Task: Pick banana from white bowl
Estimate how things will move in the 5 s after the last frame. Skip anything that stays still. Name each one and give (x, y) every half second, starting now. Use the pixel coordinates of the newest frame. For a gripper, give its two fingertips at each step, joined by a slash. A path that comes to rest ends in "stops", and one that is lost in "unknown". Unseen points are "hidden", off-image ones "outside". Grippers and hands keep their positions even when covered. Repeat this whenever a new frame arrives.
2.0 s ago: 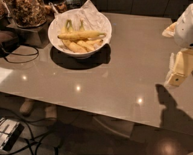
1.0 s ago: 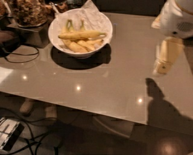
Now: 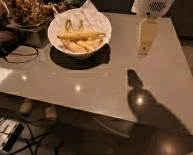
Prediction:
robot gripper: (141, 57)/(133, 11) (131, 47)/(124, 5) (120, 33)/(114, 0) (116, 29)/(110, 0) (103, 28)/(97, 0) (92, 27)/(85, 0) (86, 29)/(79, 0) (82, 28)/(74, 4) (78, 25)/(74, 13) (78, 26)/(75, 17) (79, 31)/(75, 20)

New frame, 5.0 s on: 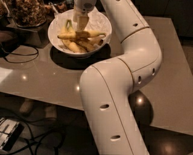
yellow banana: (82, 35) (82, 35) (82, 35) (82, 35) (82, 35) (82, 35) (81, 35) (81, 34) (81, 33) (82, 31) (82, 27)
robot gripper: (79, 31)/(75, 20) (81, 34)/(77, 23) (83, 35)/(78, 25) (84, 37)/(79, 26) (85, 38)/(80, 28) (84, 39)/(81, 29) (84, 39)/(81, 31) (84, 38)/(81, 30) (85, 36)/(81, 29) (85, 34)/(81, 26) (85, 29)/(81, 21)

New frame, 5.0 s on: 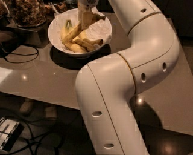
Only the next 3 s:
yellow banana: (82, 27) (81, 25) (81, 18) (80, 18) (78, 20) (70, 26) (66, 30)
robot gripper: (85, 29)/(81, 21) (84, 27)/(80, 19) (84, 21)/(80, 13) (83, 21)/(79, 12) (81, 23)/(77, 14) (73, 28)/(69, 20) (69, 32)/(64, 23)

